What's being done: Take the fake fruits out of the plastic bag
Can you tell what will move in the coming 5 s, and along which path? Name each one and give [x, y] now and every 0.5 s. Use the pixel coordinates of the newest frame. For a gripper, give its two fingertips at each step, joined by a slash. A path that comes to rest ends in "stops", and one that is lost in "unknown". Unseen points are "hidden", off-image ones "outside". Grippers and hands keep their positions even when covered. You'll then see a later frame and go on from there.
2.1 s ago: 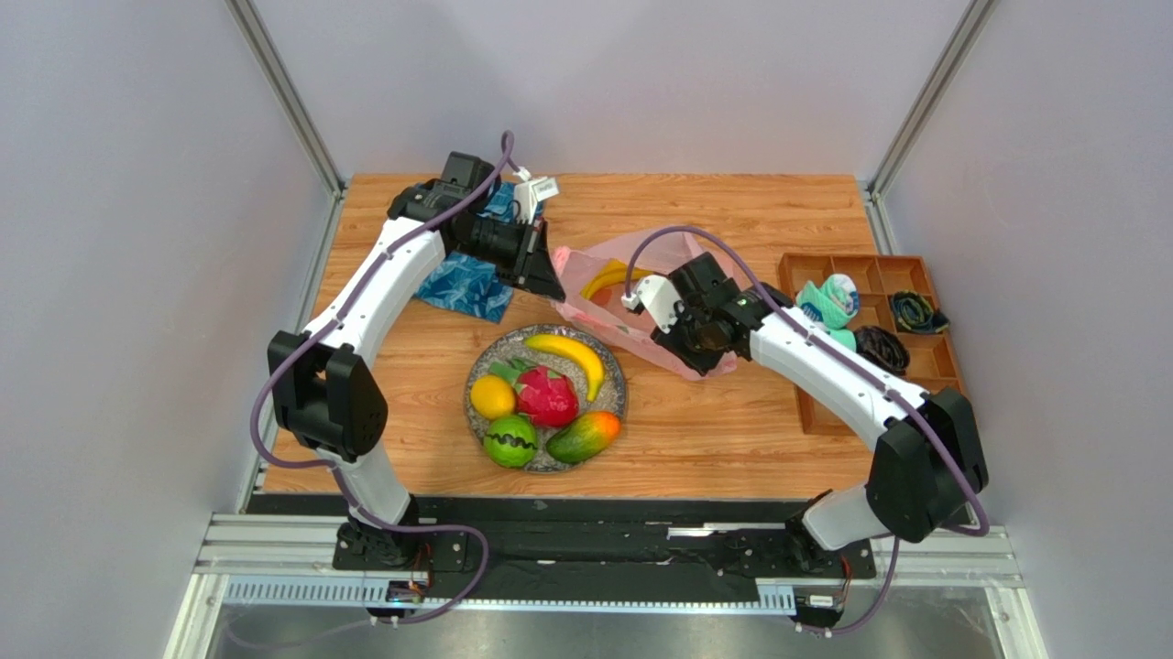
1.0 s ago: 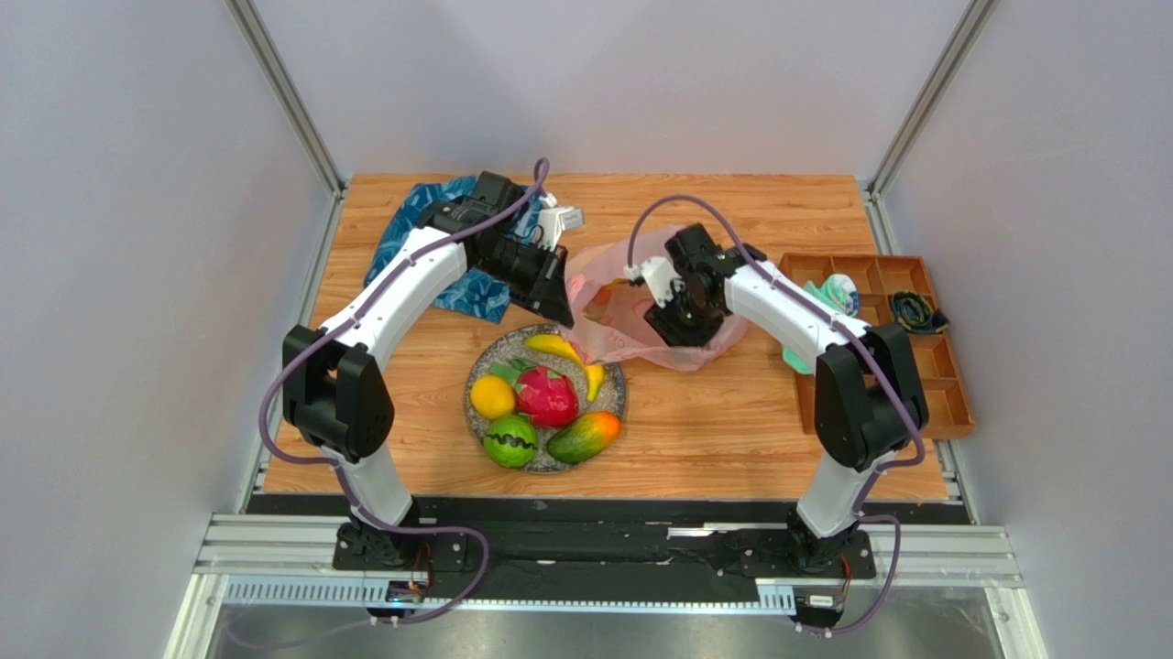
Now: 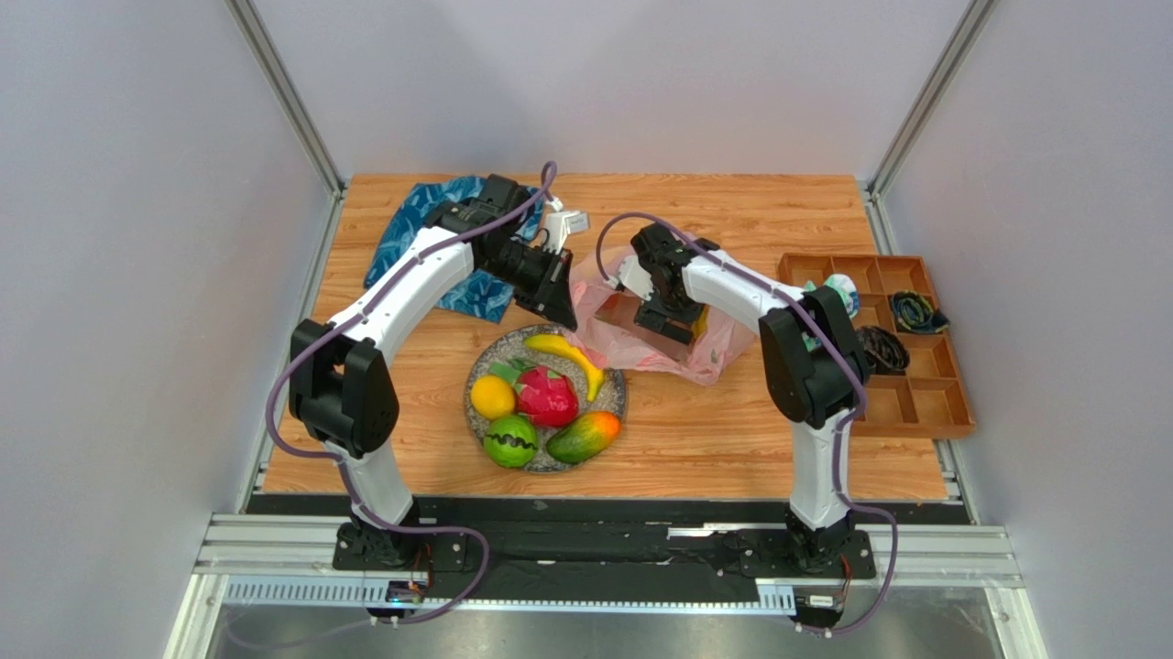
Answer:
pink plastic bag: [663, 317] [665, 313] [666, 315] [667, 313] [667, 313] [667, 313] [667, 311] [667, 313] [667, 306] [670, 297] [669, 291]
yellow bell pepper: [697, 322] [706, 319] [706, 318] [706, 319] [709, 320] [709, 322] [707, 322] [702, 315] [636, 350] hidden hidden
robot's left gripper: [577, 328]/[577, 328] [583, 319]/[583, 319] [586, 313]/[586, 313] [582, 315]/[582, 315] [581, 314]/[581, 314] [586, 303]/[586, 303] [585, 306]/[585, 306] [583, 309]/[583, 309] [590, 284]/[590, 284] [581, 282]/[581, 282] [579, 270]/[579, 270]
robot's right gripper: [691, 335]/[708, 296] [688, 303]/[696, 287] [683, 333]/[691, 314] [711, 342]/[725, 298] [718, 318]/[724, 301] [691, 307]/[701, 286] [709, 340]/[724, 296] [699, 326]/[710, 296] [654, 370]/[658, 329] [584, 366]/[587, 331] [541, 347]/[539, 311]

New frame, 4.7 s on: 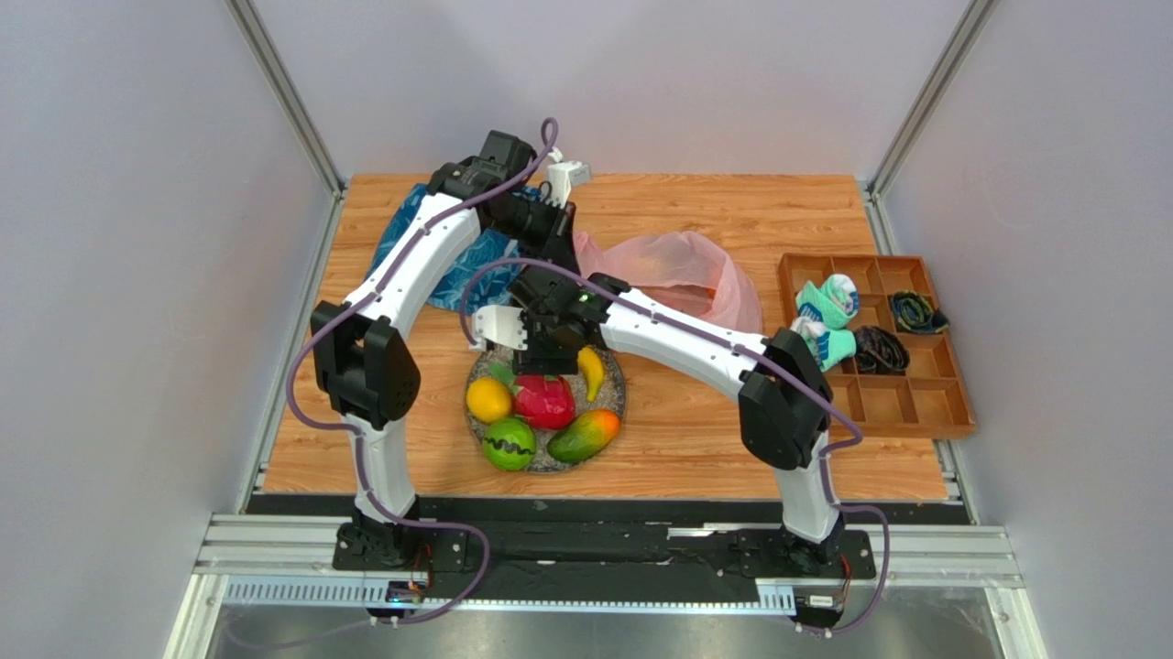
pink plastic bag: [671, 293] [667, 289] [658, 273] [660, 275] [653, 277] [650, 284] [653, 295] stops
small green watermelon: [510, 443] [510, 443] [502, 454] [481, 499] [464, 498] [447, 497] [441, 499] [447, 498] [436, 497] [423, 489] [430, 476]
robot's left gripper: [580, 276]/[580, 276] [577, 267]/[577, 267] [562, 238]/[562, 238] [563, 238]/[563, 238] [549, 233]/[552, 233] [528, 235]/[530, 235] stops
robot's right gripper: [558, 362]/[557, 325] [534, 347]/[531, 311] [527, 375]/[517, 324] [535, 366]/[536, 310] [546, 425]/[537, 369] [479, 516]/[448, 467] [472, 517]/[441, 472] [481, 499]/[444, 454] [465, 509]/[428, 469] [434, 518]/[414, 471] [426, 510]/[420, 468]

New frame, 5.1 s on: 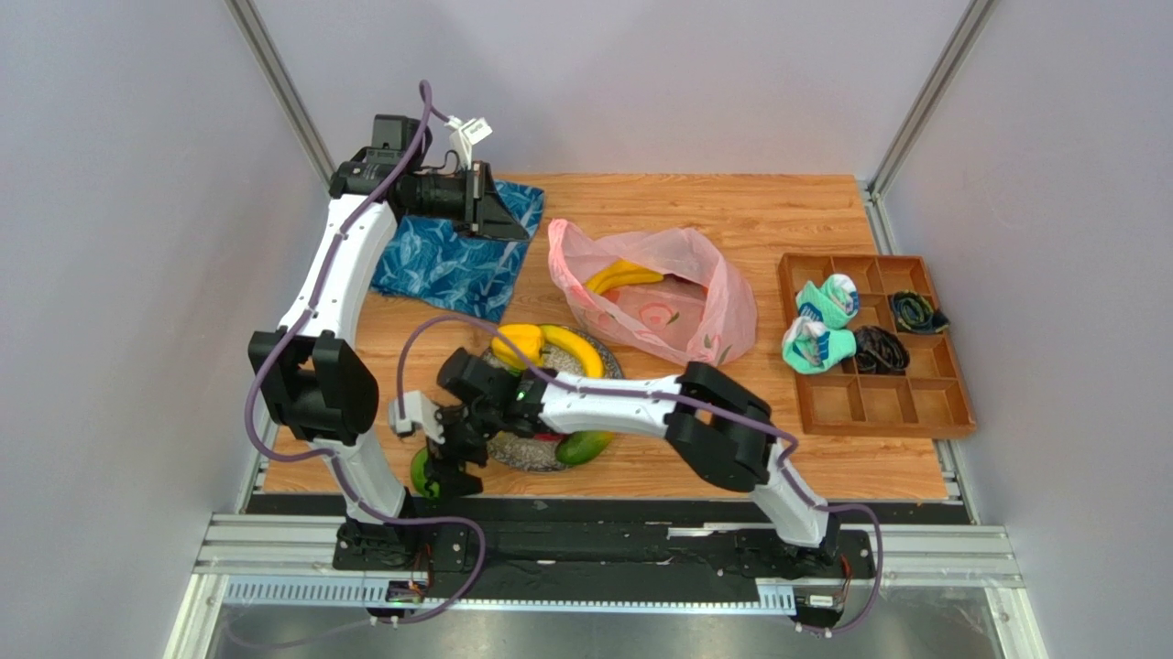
small green watermelon: [434, 472] [547, 345] [583, 374] [590, 381] stops
robot's left gripper: [529, 237]/[530, 237] [527, 233]/[528, 233] [524, 260]/[525, 260] [532, 294]/[532, 294] [525, 287]/[546, 295] [564, 250]/[594, 258] [582, 261]/[582, 261] [575, 236]/[575, 236] stops
robot's right gripper: [442, 495]/[437, 452] [540, 376]/[545, 330] [580, 378]/[585, 332] [628, 262]/[644, 234] [647, 357]/[660, 339] [644, 305]/[680, 276] [640, 294]/[663, 264] [644, 317]/[648, 282] [628, 306]/[624, 261] [622, 275]/[621, 259] [643, 254]/[648, 238]

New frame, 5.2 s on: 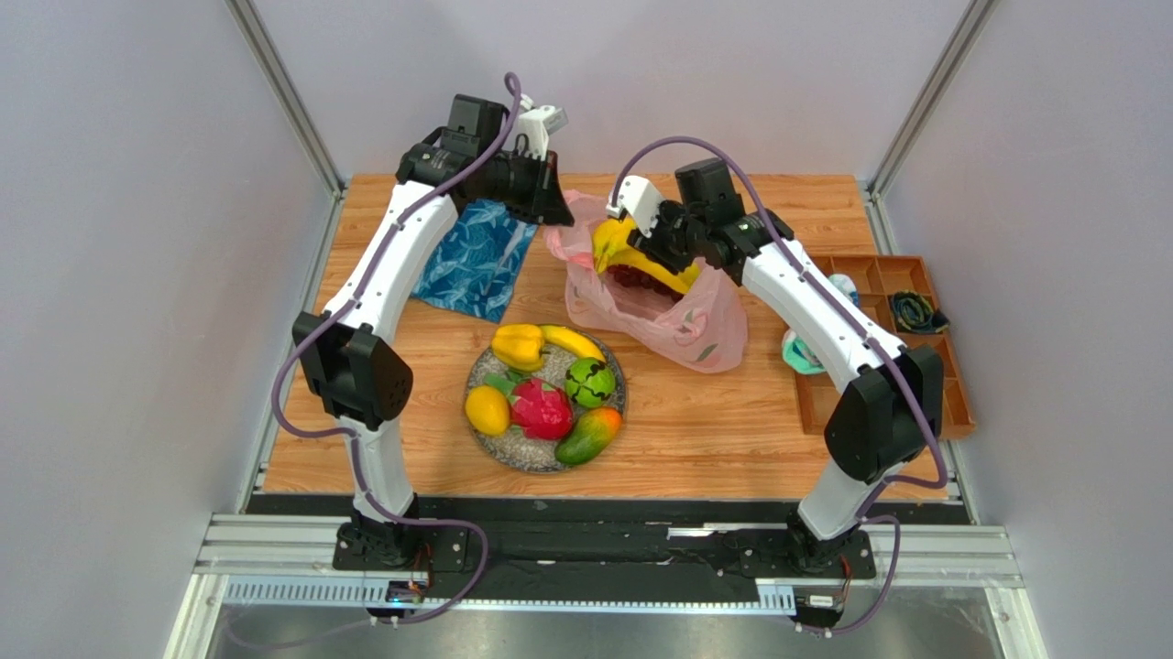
small green watermelon: [590, 381] [590, 381] [590, 381] [590, 381] [592, 386] [596, 396] [598, 397] [598, 397] [598, 403] stops
bunch of yellow bananas: [643, 256] [636, 257] [556, 304] [557, 351] [576, 353] [585, 359] stops
green and orange mango: [588, 436] [588, 436] [588, 436] [588, 436] [588, 439] [586, 445] [586, 445] [586, 445] [593, 465] [597, 490] [596, 505]
robot's left gripper: [573, 221]/[573, 221] [568, 185]/[568, 185] [566, 173]/[566, 173] [555, 184]/[555, 184] [557, 188]/[557, 188] [557, 190]/[557, 190] [560, 190]/[560, 190] [566, 195]/[566, 195] [563, 269]/[563, 269] [570, 268]/[570, 268] [572, 253]/[572, 253]
robot's right gripper: [653, 255]/[660, 240] [667, 225]/[678, 211] [568, 329]/[568, 309] [561, 332]/[562, 315] [591, 344]/[595, 328] [587, 361]/[600, 333] [584, 364]/[604, 323] [606, 258]/[628, 223] [662, 367]/[674, 351] [646, 283]/[672, 257] [631, 269]/[652, 245]

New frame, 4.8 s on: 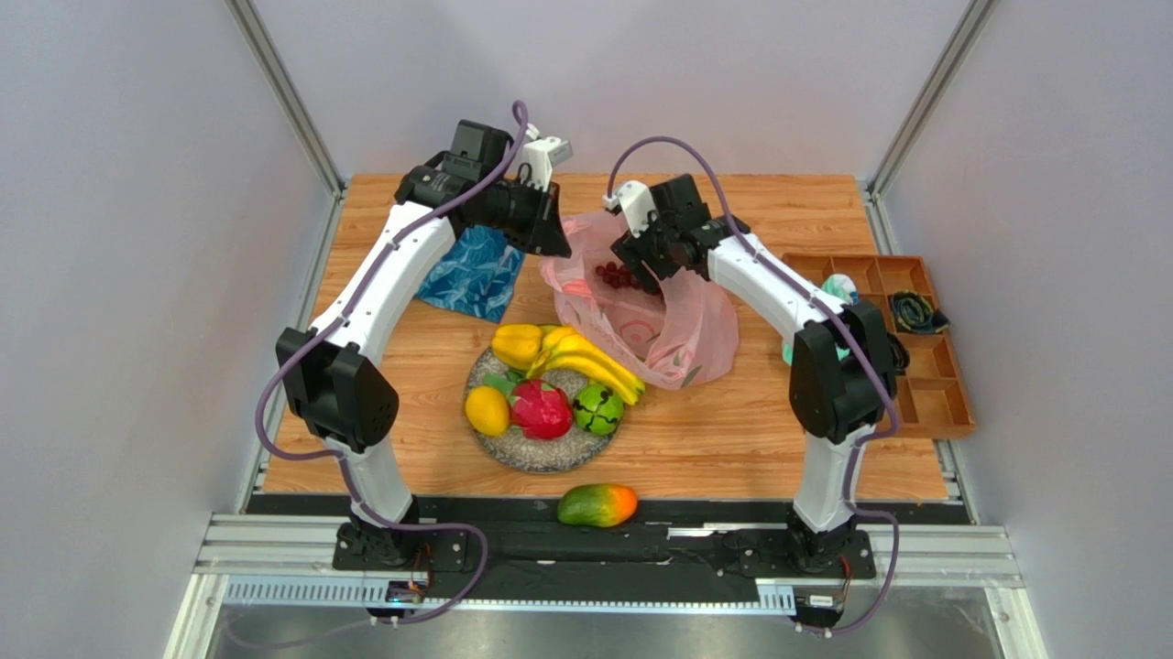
pink plastic bag: [642, 302] [643, 304] [642, 288] [648, 278] [651, 268] [651, 276] [651, 299] stops
dark red grapes: [627, 276] [625, 278] [621, 273] [624, 266] [641, 256] [633, 261] [627, 260] [623, 264] [621, 269] [623, 271] hidden
robot's left gripper: [571, 254]/[571, 254] [573, 249]/[573, 249] [575, 249]/[575, 249] [576, 246]/[576, 246] [584, 199]/[584, 199] [582, 229]/[582, 229] [585, 278]/[585, 278] [591, 256]/[591, 256] [591, 250]/[591, 250] [588, 259]/[588, 259] [584, 242]/[584, 242]
robot's right gripper: [639, 277]/[663, 252] [615, 293]/[626, 274] [624, 282]/[644, 245] [649, 273]/[655, 259] [644, 195]/[648, 190] [648, 250]/[653, 244] [648, 313]/[678, 279] [626, 289]/[637, 271] [620, 279]/[625, 265] [626, 283]/[628, 271] [646, 298]/[647, 289]

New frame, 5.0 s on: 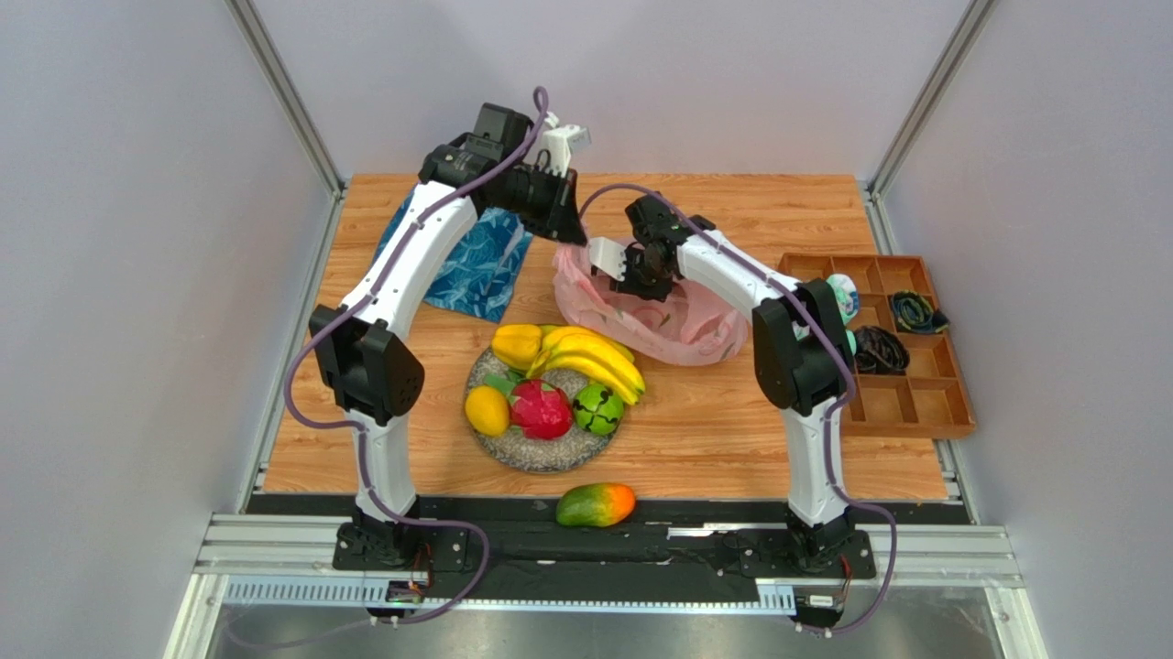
pink plastic bag: [653, 300] [633, 208] [654, 288] [660, 303] [660, 296] [662, 272] [658, 262] [664, 261] [653, 246] [649, 255] [643, 265]
small orange fruit: hidden hidden hidden hidden hidden [695, 269] hidden [691, 252] [629, 328] [603, 427] [547, 464]
robot's left gripper: [584, 242]/[584, 242] [560, 124]/[560, 124] [579, 290]/[579, 290] [592, 253]/[592, 253] [594, 234]/[594, 234] [591, 232]/[591, 232] [593, 235]/[593, 235] [600, 215]/[600, 215] [582, 184]/[582, 184] [579, 203]/[579, 203] [564, 208]/[564, 208]
robot's right gripper: [646, 298]/[647, 289] [694, 190]/[707, 163] [722, 354]/[738, 330] [682, 305]/[697, 283] [674, 316]/[680, 297] [695, 291]/[715, 253] [707, 276]/[726, 242] [683, 253]/[704, 223] [639, 312]/[650, 280] [618, 435]/[610, 395] [576, 481]/[553, 445]

